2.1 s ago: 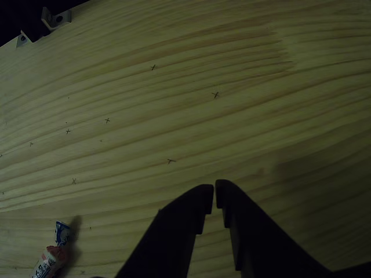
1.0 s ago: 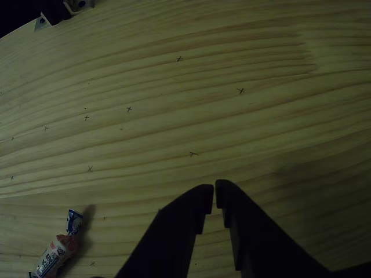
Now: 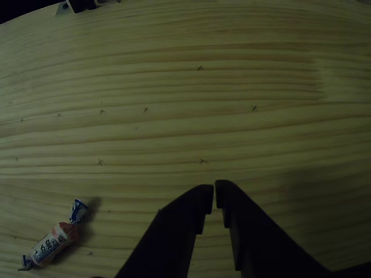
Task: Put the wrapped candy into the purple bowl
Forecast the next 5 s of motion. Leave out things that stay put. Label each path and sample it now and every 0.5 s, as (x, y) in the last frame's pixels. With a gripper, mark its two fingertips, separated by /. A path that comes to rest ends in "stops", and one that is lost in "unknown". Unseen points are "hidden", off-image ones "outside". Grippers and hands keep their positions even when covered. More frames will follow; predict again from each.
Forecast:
white, pink and blue wrapped candy: (54, 243) (62, 176) (122, 90) (199, 144) (198, 152) (190, 149) (187, 161) (193, 177) (198, 186) stops
black two-finger gripper: (210, 186)/(220, 182) (210, 186)/(220, 182) (210, 186)/(220, 182) (195, 185)/(220, 182) (146, 182)/(220, 182) (142, 182)/(220, 182) (149, 183)/(220, 182) (166, 183)/(220, 182) (176, 183)/(220, 182) stops

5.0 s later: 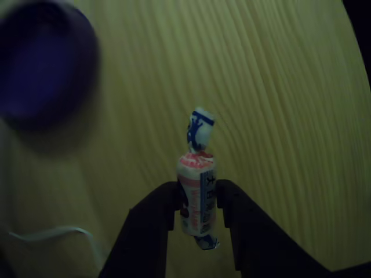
white, pink and blue wrapped candy: (198, 186) (198, 187) (198, 187) (197, 187) (193, 161) (148, 133) (11, 153) hidden hidden hidden hidden
black two-finger gripper: (176, 183)/(220, 182) (176, 183)/(220, 182) (176, 183)/(220, 182) (176, 183)/(220, 182) (163, 183)/(220, 182) (207, 187)/(220, 182) stops

